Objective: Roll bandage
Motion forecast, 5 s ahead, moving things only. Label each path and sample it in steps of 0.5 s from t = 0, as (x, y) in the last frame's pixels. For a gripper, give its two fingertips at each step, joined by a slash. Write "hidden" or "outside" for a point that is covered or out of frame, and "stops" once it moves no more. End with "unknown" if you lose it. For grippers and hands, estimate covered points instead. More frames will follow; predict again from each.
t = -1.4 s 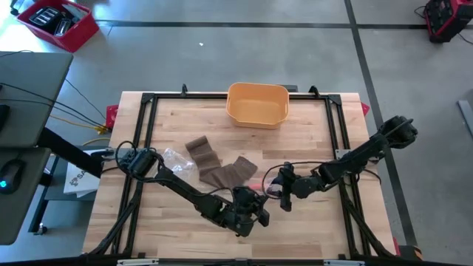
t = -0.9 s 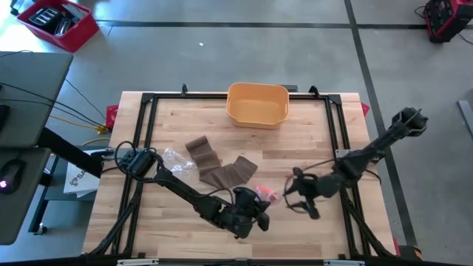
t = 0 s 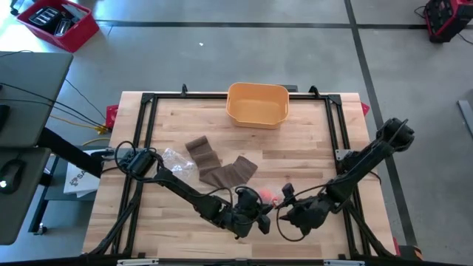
small bag with red contents: (271, 198) (277, 199) (282, 200) (285, 201) (286, 201) (287, 202) (288, 203) (286, 205) (285, 203) stops
robot's left gripper: (273, 206)/(273, 206) (273, 202)/(277, 207) (270, 209)/(273, 216) (272, 196)/(277, 205) (276, 198)/(278, 203) (278, 200)/(280, 204) (278, 189)/(284, 199) (271, 201)/(275, 210) (278, 199)/(281, 207) (280, 201)/(280, 201) (280, 204)/(280, 204)
robot's right gripper: (279, 217)/(275, 209) (279, 210)/(279, 210) (291, 202)/(291, 202) (292, 203)/(292, 203) (292, 204)/(292, 204) (292, 205)/(292, 205) (294, 207)/(294, 207) (294, 207)/(294, 207) (293, 206)/(293, 206) (293, 203)/(292, 202) (292, 215)/(288, 206)

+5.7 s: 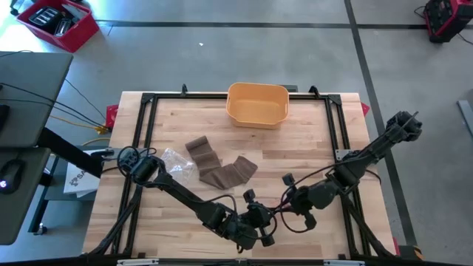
small bag with red contents: (281, 207) (279, 208) (279, 208) (281, 209) (283, 211) (282, 212) (281, 193) (277, 156) (269, 116) (267, 92) (273, 98)
robot's left gripper: (279, 209)/(279, 209) (277, 213)/(277, 213) (276, 213)/(276, 213) (276, 214)/(276, 214) (277, 219)/(277, 219) (277, 217)/(277, 217) (270, 210)/(270, 210) (221, 175)/(224, 179) (219, 176)/(223, 179) (227, 178)/(230, 181) (226, 182)/(229, 186)
robot's right gripper: (277, 210)/(277, 208) (281, 208)/(281, 208) (291, 201)/(291, 201) (304, 192)/(304, 192) (304, 212)/(304, 212) (295, 214)/(290, 203) (283, 200)/(283, 199) (268, 116)/(268, 116) (266, 97)/(266, 97) (277, 94)/(277, 94) (282, 106)/(282, 106)

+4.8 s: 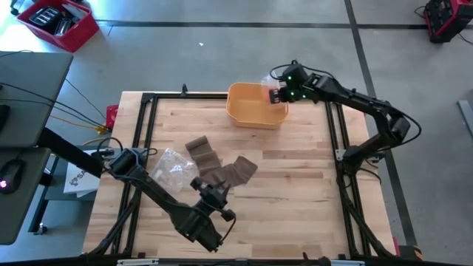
small bag with red contents: (270, 92) (279, 106) (280, 106) stops
robot's left gripper: (226, 181)/(229, 184) (224, 187)/(228, 191) (225, 189)/(228, 192) (226, 189)/(230, 192) (213, 149)/(217, 151) (189, 148)/(196, 152) (187, 141)/(193, 144) (191, 141)/(196, 145) (205, 140)/(205, 140) (211, 134)/(211, 134) (207, 161)/(209, 166)
robot's right gripper: (278, 98)/(278, 98) (284, 106)/(284, 106) (291, 104)/(294, 103) (291, 90)/(299, 86) (277, 156)/(277, 147) (277, 182)/(275, 173) (276, 181)/(274, 172) (276, 181)/(274, 172) (283, 190)/(280, 181) (266, 182)/(264, 173) (261, 185)/(259, 176)

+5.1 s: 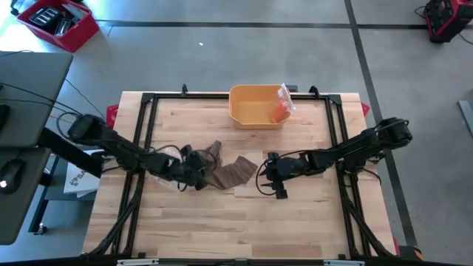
brown elastic bandage: (224, 168) (224, 168) (225, 168) (225, 165) (227, 162) (232, 166) (235, 167) (237, 167) (239, 168) stops
robot's left gripper: (207, 160)/(210, 167) (209, 157)/(212, 163) (209, 156)/(212, 161) (209, 150)/(213, 154) (213, 146)/(214, 146) (224, 145)/(224, 145) (226, 149)/(226, 149) (230, 162)/(230, 162) (231, 197)/(231, 197) (231, 159)/(231, 159) (241, 155)/(241, 155)
robot's right gripper: (261, 185)/(259, 176) (261, 185)/(259, 176) (261, 185)/(260, 176) (261, 185)/(260, 176) (262, 185)/(261, 176) (265, 185)/(263, 176) (261, 178)/(261, 169) (256, 178)/(256, 169) (262, 192)/(260, 184) (260, 171)/(260, 162) (260, 164)/(262, 155)

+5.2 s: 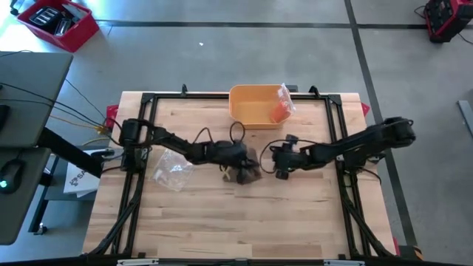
brown elastic bandage: (243, 168) (238, 171) (234, 174) (232, 175) (231, 173) (230, 169) (231, 168) (237, 178) (243, 188) (250, 193) (256, 198)
robot's left gripper: (258, 163)/(258, 163) (243, 176)/(243, 176) (211, 162)/(211, 162) (224, 167)/(224, 167) (226, 170)/(226, 170) (230, 167)/(230, 167) (224, 161)/(224, 161) (221, 153)/(222, 154) (233, 190)/(235, 195) (236, 171)/(239, 178) (244, 171)/(247, 180)
robot's right gripper: (273, 159)/(275, 151) (262, 159)/(264, 151) (261, 175)/(261, 167) (258, 164)/(258, 158) (251, 171)/(250, 166) (249, 177)/(247, 172) (246, 173)/(246, 173) (260, 184)/(260, 184) (262, 177)/(262, 177) (260, 174)/(260, 174) (255, 169)/(254, 169)

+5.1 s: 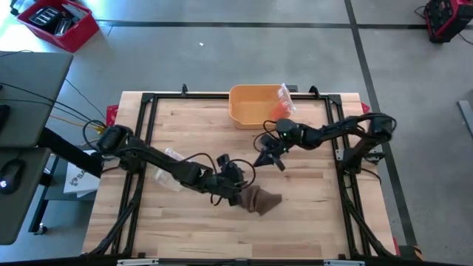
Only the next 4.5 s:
brown elastic bandage: (257, 199) (259, 199) (259, 198) (260, 191) (250, 167) (251, 169) (251, 168) (251, 165) (251, 162) (251, 158)
robot's left gripper: (244, 172)/(247, 181) (245, 199)/(245, 208) (243, 194)/(242, 203) (248, 184)/(248, 185) (255, 167)/(255, 167) (242, 158)/(242, 158) (236, 158)/(236, 158) (231, 155)/(231, 155) (213, 153)/(213, 153) (216, 167)/(216, 167)
robot's right gripper: (254, 167)/(254, 167) (278, 180)/(278, 180) (282, 184)/(282, 184) (288, 192)/(288, 192) (288, 193)/(288, 192) (287, 193)/(286, 191) (265, 188)/(265, 184) (253, 176)/(253, 167) (259, 170)/(259, 169) (278, 150)/(279, 148)

